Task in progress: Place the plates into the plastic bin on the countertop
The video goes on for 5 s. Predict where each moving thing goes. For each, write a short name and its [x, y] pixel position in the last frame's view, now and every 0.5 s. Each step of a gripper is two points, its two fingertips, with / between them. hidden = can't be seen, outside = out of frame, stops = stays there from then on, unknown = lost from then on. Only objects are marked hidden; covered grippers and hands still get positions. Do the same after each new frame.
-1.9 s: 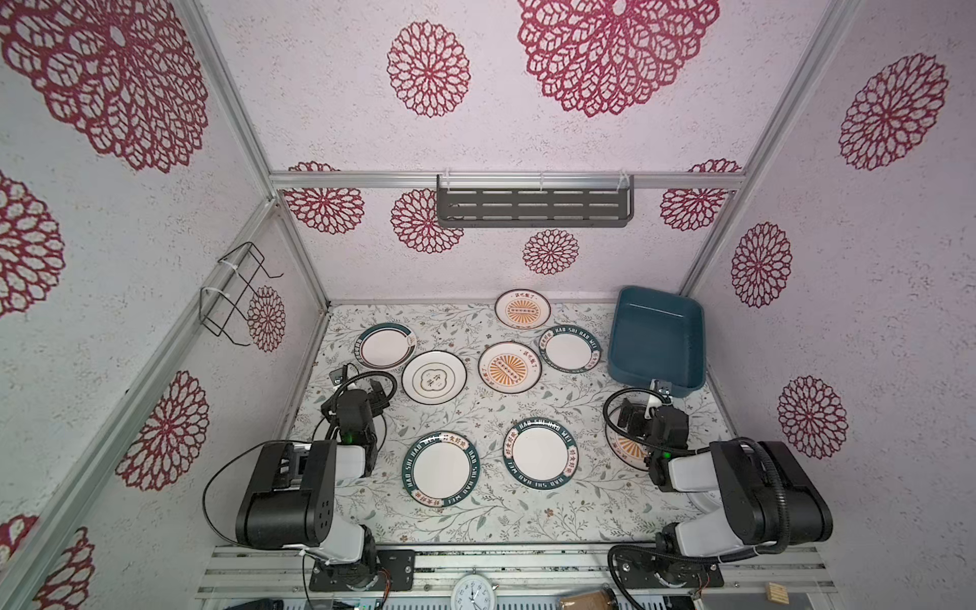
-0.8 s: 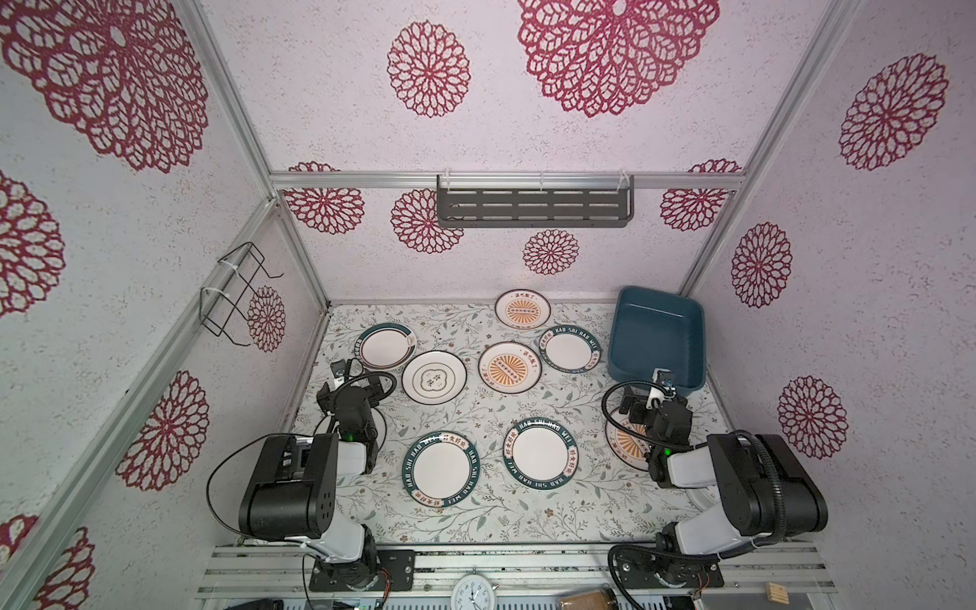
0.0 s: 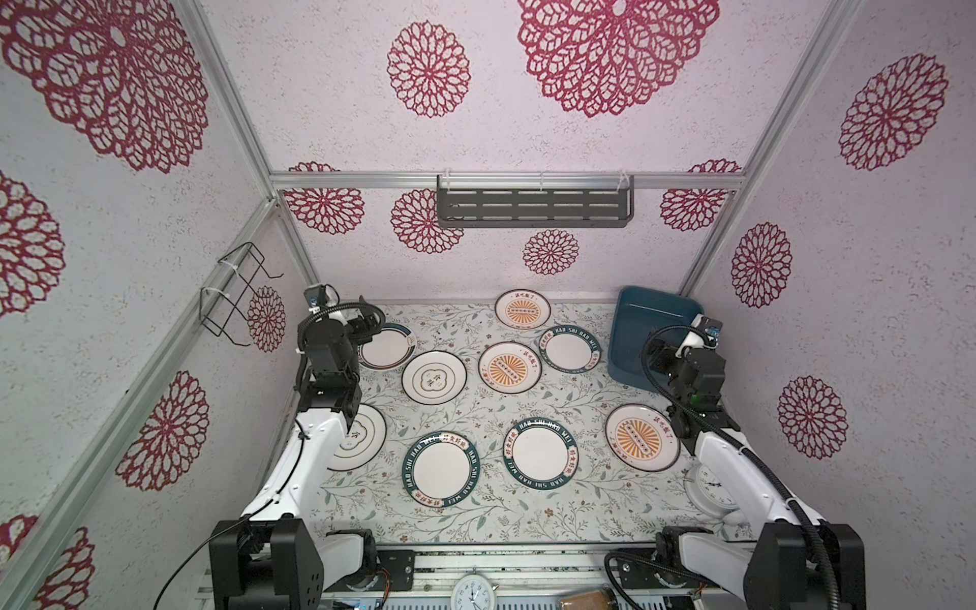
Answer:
orange sunburst plate: [642, 438] [642, 438] [642, 438] [642, 438] [642, 438] [642, 438] [631, 433] [616, 428] [605, 423] [604, 422] [618, 409]
left gripper: [316, 310]/[363, 297] [375, 291]/[414, 285] [431, 274]/[462, 273] [476, 262]/[502, 268] [575, 335]/[575, 351] [563, 335]/[561, 352] [567, 330]/[564, 347] [564, 329]/[560, 346] [560, 329]/[555, 347] [555, 326]/[551, 345] [551, 320]/[546, 339]
right gripper: [654, 339]/[691, 345] [612, 329]/[629, 345] [588, 329]/[589, 350] [637, 364]/[637, 380] [673, 407]/[673, 421] [660, 416]/[663, 430] [645, 415]/[649, 426] [633, 422]/[637, 432] [628, 432]/[632, 440] [631, 441]/[634, 447] [647, 424]/[648, 430]

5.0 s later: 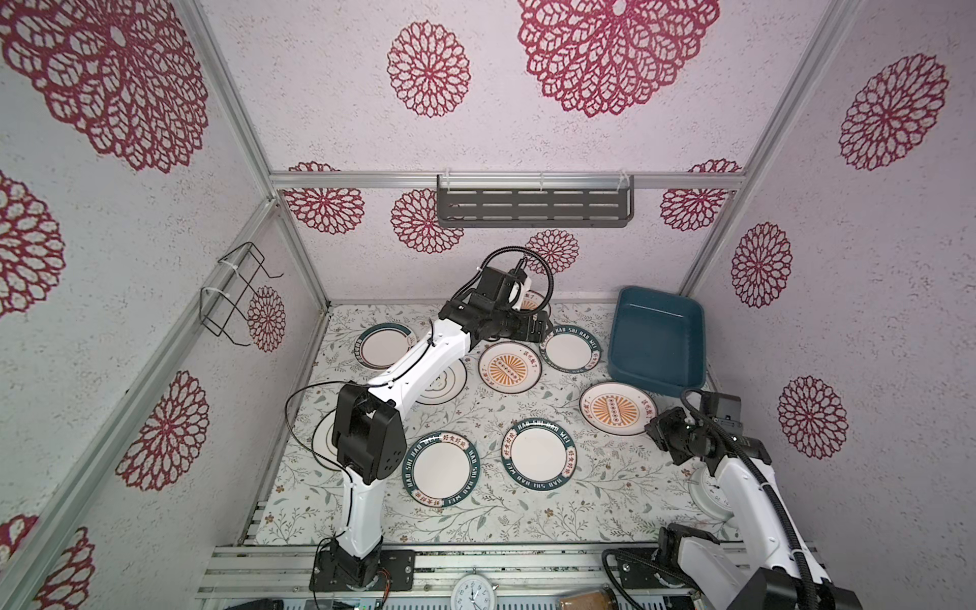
orange sunburst plate: [618, 409] [623, 352] [649, 330] stops
left gripper: [551, 320]/[546, 339] [549, 313]/[545, 331] [548, 310]/[542, 328] [543, 302]/[538, 322] [534, 295]/[529, 314] [527, 291]/[522, 310] [522, 297]/[518, 317] [511, 312]/[510, 330] [505, 326]/[504, 345] [508, 341]/[505, 362] [514, 353]/[507, 373]
right gripper: [647, 424]/[648, 430] [653, 365]/[656, 373] [669, 338]/[672, 346] [671, 333]/[674, 340] [666, 334]/[668, 343] [660, 335]/[662, 347] [650, 331]/[654, 350] [615, 319]/[624, 336] [583, 346]/[597, 363] [571, 415]/[583, 432] [572, 441]/[577, 457]

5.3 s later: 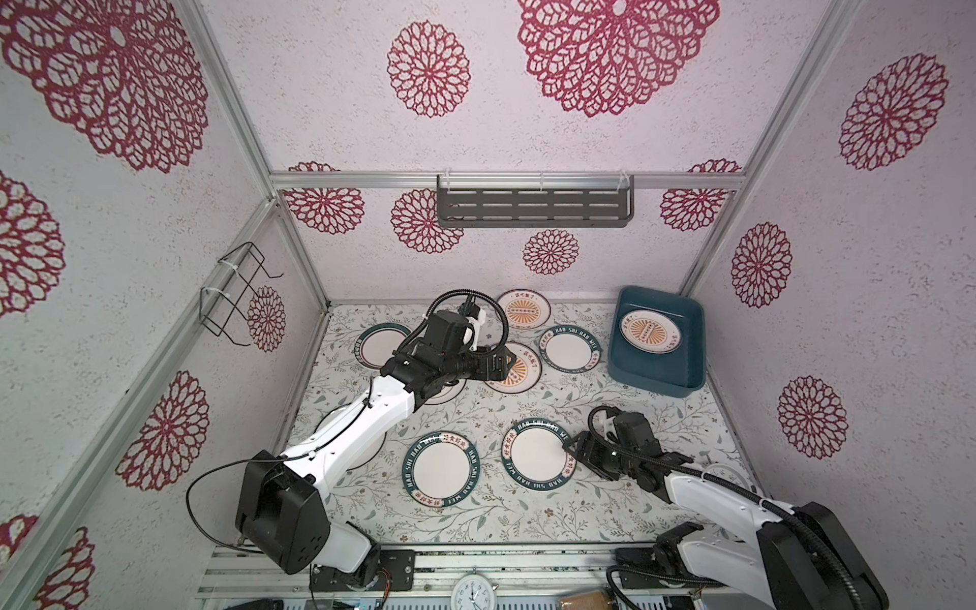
green-rimmed white plate: [540, 453] [539, 452] [537, 449] [551, 420] [570, 381] [592, 346] [623, 332] [646, 333] stops
left gripper: [514, 355]/[506, 375] [513, 355]/[506, 375] [512, 355]/[505, 375] [508, 348]/[499, 369] [504, 340]/[493, 363] [511, 333]/[501, 355] [523, 315]/[514, 335] [527, 302]/[518, 322] [520, 297]/[514, 317] [514, 295]/[510, 315] [511, 296]/[508, 316]
right gripper: [564, 444]/[572, 456] [563, 447]/[569, 457] [566, 451]/[571, 458] [581, 429]/[585, 436] [600, 398]/[603, 406] [617, 366]/[620, 374] [641, 351]/[644, 358] [660, 344]/[662, 352] [665, 334]/[666, 343] [664, 330]/[665, 339] [662, 326]/[664, 338]

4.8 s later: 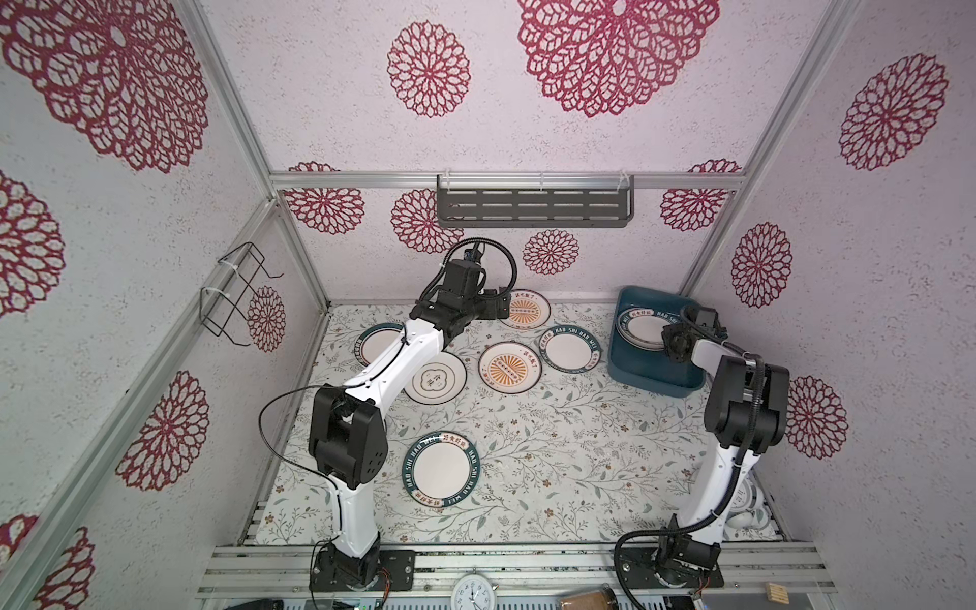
green-rimmed white plate: [570, 348] [570, 348] [570, 348] [570, 348] [570, 348] [569, 348] [566, 346] [566, 347] [571, 336] [556, 337] [575, 320]
left gripper: [511, 294]/[508, 314] [511, 297]/[508, 317] [499, 313]/[497, 334] [489, 327]/[487, 350] [486, 333]/[484, 356] [484, 335]/[481, 357] [484, 329]/[481, 352] [485, 325]/[482, 349] [488, 331]/[483, 353] [495, 338]/[489, 361] [514, 322]/[507, 343]
right gripper: [663, 328]/[665, 337] [660, 323]/[663, 339] [645, 307]/[657, 331] [592, 327]/[603, 343] [570, 357]/[582, 370] [558, 366]/[568, 377] [560, 366]/[568, 373] [565, 370]/[571, 375] [571, 361]/[578, 365] [562, 364]/[568, 369] [581, 347]/[588, 352]

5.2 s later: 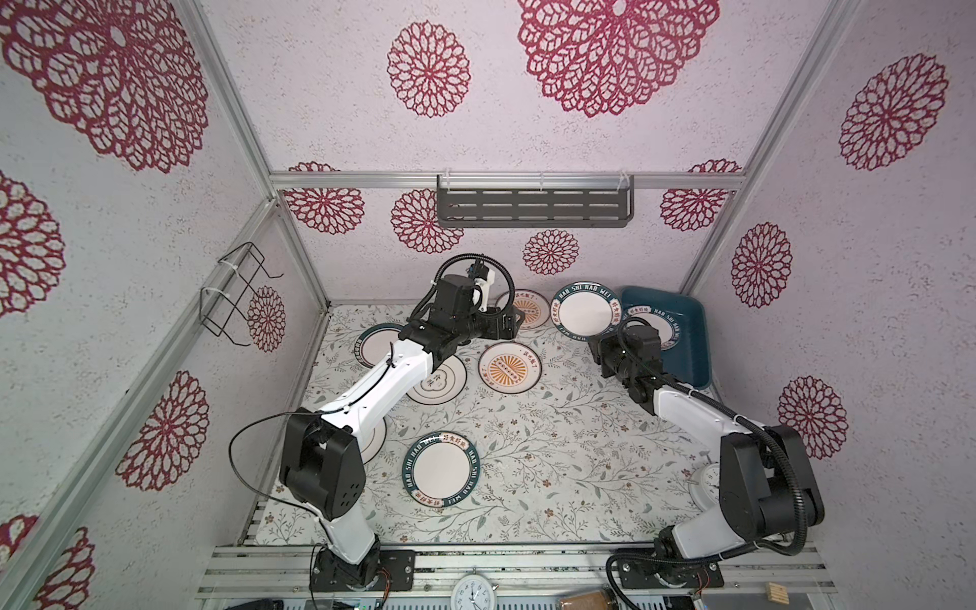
green-rimmed white plate: [586, 311] [632, 312] [654, 323] stops
left gripper: [523, 314]/[515, 334] [534, 304]/[525, 322] [528, 296]/[520, 313] [516, 289]/[510, 306] [511, 296]/[506, 313] [498, 307]/[495, 327] [482, 331]/[476, 353] [469, 354]/[463, 377] [465, 353]/[461, 377] stops
right gripper: [592, 339]/[598, 343] [633, 333]/[639, 338] [655, 334]/[659, 341] [655, 331]/[658, 340] [654, 321]/[658, 338] [628, 308]/[636, 330] [578, 328]/[589, 347] [538, 358]/[549, 374] [528, 368]/[536, 379] [528, 374]/[533, 382] [531, 375]/[536, 383]

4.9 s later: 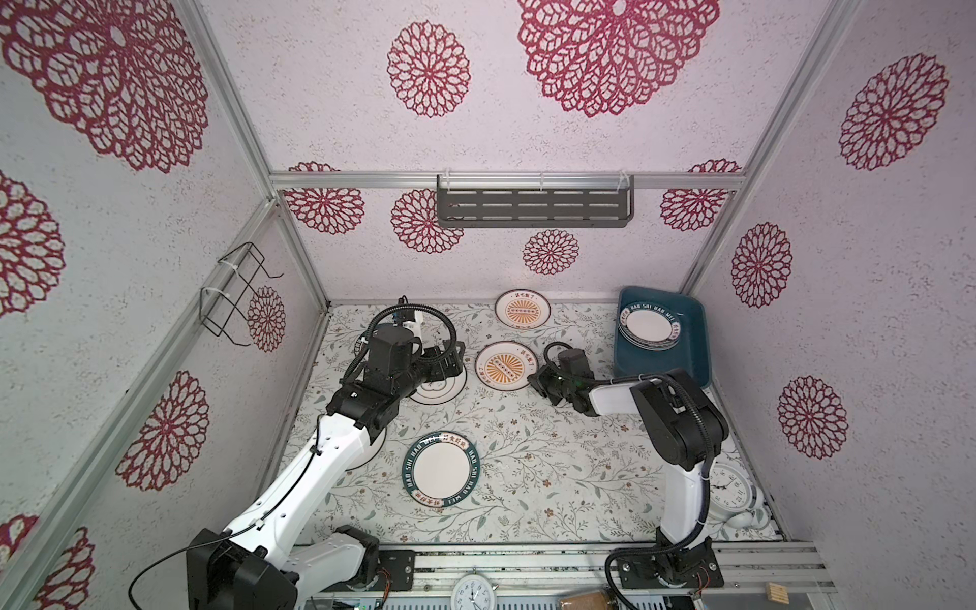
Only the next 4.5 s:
orange sunburst plate: [506, 366] [522, 355] [551, 335] [601, 324] [641, 323] [654, 323] stops
left gripper: [464, 346]/[461, 371] [475, 342]/[471, 365] [499, 327]/[493, 348] [529, 311]/[521, 331] [541, 304]/[533, 323] [535, 300]/[529, 319] [525, 298]/[520, 318] [518, 314]/[514, 334] [506, 324]/[503, 346] [489, 338]/[487, 361]
right gripper: [529, 375]/[534, 383] [544, 365]/[548, 373] [574, 348]/[578, 356] [620, 339]/[623, 346] [656, 336]/[659, 344] [667, 332]/[670, 340] [667, 326]/[668, 335] [668, 316]/[673, 335] [634, 309]/[646, 332] [579, 309]/[596, 331]

